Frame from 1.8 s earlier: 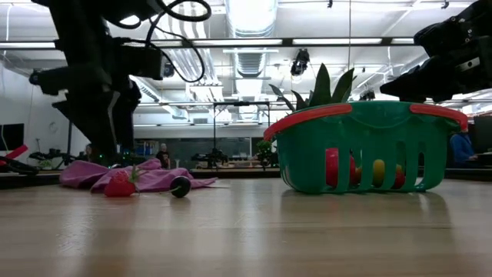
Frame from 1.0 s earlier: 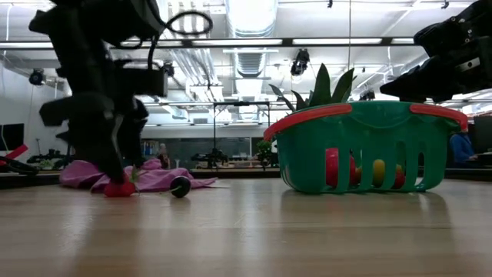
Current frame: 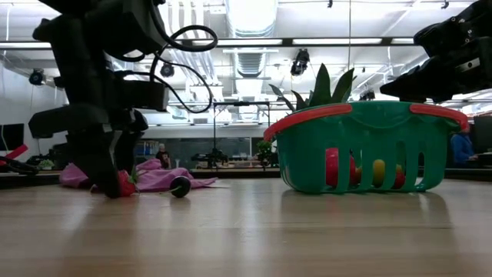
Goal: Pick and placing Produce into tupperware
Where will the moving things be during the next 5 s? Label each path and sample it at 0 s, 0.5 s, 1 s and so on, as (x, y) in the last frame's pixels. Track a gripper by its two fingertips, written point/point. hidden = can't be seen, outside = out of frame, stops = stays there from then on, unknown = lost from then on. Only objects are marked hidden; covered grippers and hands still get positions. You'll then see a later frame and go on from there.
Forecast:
red strawberry: (121, 185) (122, 184) (125, 181) (150, 156) (207, 111) (264, 84) (301, 73) (304, 86) (308, 98) hidden hidden
robot's left gripper: (136, 187)/(122, 196) (133, 188)/(124, 195) (133, 188)/(126, 193) (144, 172)/(138, 175) (225, 86)/(222, 86) (281, 36)/(284, 34) (306, 85)/(310, 86) (311, 108)/(315, 110) (311, 107)/(315, 109) (310, 106)/(315, 109) (304, 82)/(308, 84)

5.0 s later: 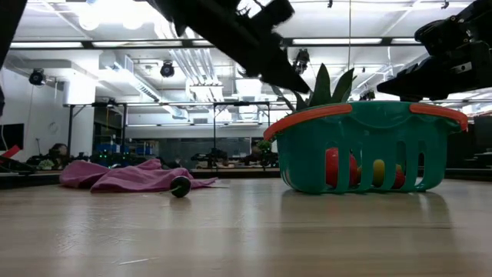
robot's left gripper: (304, 82)/(308, 84) (292, 61)/(292, 65) (245, 85)/(223, 98) (217, 123)/(175, 138) (206, 181)/(157, 198) (212, 186)/(158, 202) (205, 191)/(157, 203) (200, 194)/(166, 202) (204, 193)/(172, 202) (205, 193)/(173, 202) (199, 195)/(182, 200)

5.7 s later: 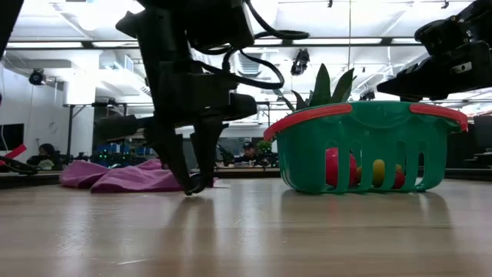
dark cherry: (196, 183) (210, 149) (242, 94) (278, 68) (309, 92) (310, 104) (322, 140) (334, 175) (333, 182) stops
robot's left gripper: (211, 187)/(199, 192) (216, 156)/(205, 161) (246, 98)/(237, 101) (288, 60)/(282, 64) (316, 85)/(312, 90) (316, 98)/(312, 103) (315, 99)/(311, 105) (316, 97)/(310, 107) (304, 47)/(301, 57) (308, 12)/(309, 19) outside

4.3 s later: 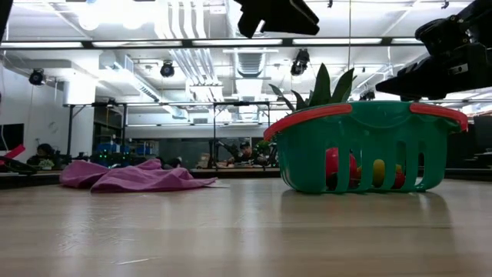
robot's left gripper: (313, 15)/(314, 23) outside outside (57, 39)/outside outside outside outside outside outside outside outside

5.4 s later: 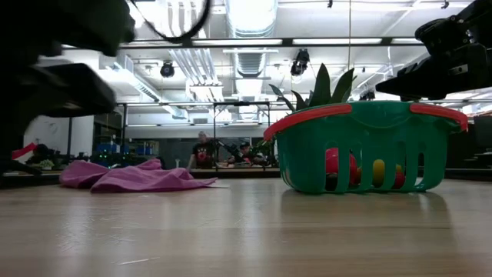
small pink fruit: hidden (110, 165) (195, 124) (281, 84) (324, 72) (331, 85) (330, 89) (333, 108) (343, 159) (348, 178) (350, 181)
robot's left gripper: outside (115, 174)/(108, 174) (256, 97)/(254, 96) (321, 52)/(321, 52) (332, 79)/(332, 79) (333, 86)/(333, 87) (333, 87)/(334, 87) (332, 92)/(333, 93) (324, 111)/(324, 112) (338, 79)/(341, 79) (339, 17)/(344, 13)

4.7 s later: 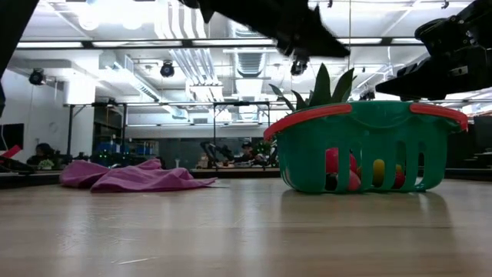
robot's left gripper: (343, 49)/(347, 48) outside outside (249, 19)/(249, 18) (175, 30)/(175, 30) (134, 37)/(134, 37) (112, 51)/(112, 51) (111, 67)/(111, 67) (114, 70)/(114, 70) stops
robot's right gripper: (375, 90)/(375, 90) (375, 90)/(375, 90) (375, 91)/(375, 91) (375, 91)/(375, 91) (375, 91)/(375, 91) (375, 91)/(375, 91) (375, 91)/(375, 91) (375, 91)/(375, 91) (374, 86)/(374, 86) (374, 86)/(374, 86) (379, 64)/(379, 64)

